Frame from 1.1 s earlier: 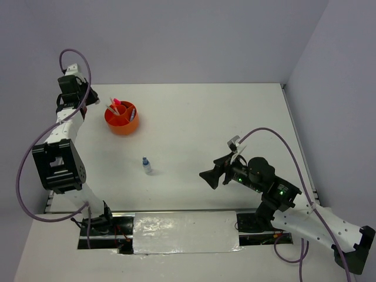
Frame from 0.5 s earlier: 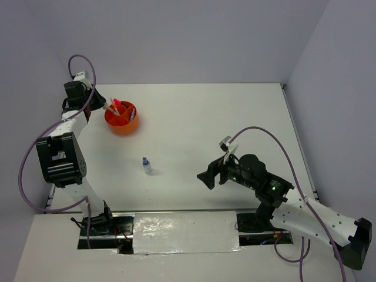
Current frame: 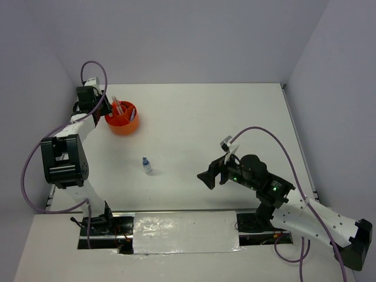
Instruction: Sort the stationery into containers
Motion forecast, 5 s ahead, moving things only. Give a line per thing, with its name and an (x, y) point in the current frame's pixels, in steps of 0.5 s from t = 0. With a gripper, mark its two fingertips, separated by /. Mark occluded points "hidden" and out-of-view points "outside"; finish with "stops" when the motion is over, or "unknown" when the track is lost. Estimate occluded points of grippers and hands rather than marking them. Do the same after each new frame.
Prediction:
small bottle with blue cap: (147, 166) (147, 166) (147, 166) hidden hidden hidden hidden hidden hidden (117, 119) hidden
robot's left gripper: (105, 108)/(111, 106) (90, 106)/(108, 100) (136, 135)/(156, 132) (134, 157)/(153, 154) (135, 162)/(149, 160) (141, 162)/(146, 162) (129, 136)/(134, 134) (106, 112)/(111, 110) (107, 111)/(112, 108) (111, 113)/(116, 110) (107, 119)/(122, 111)

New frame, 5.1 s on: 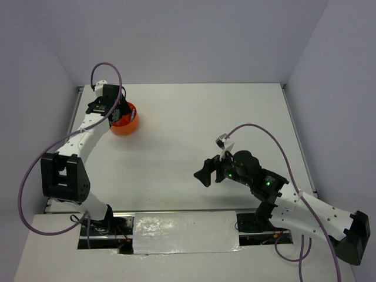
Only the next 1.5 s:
robot's left gripper: (105, 119)/(122, 110) (80, 119)/(103, 110) (76, 159)/(100, 153) (76, 165)/(99, 159)
robot's right gripper: (194, 174)/(208, 164) (226, 147)/(245, 140) (279, 149)/(300, 145) (276, 155)/(298, 151)

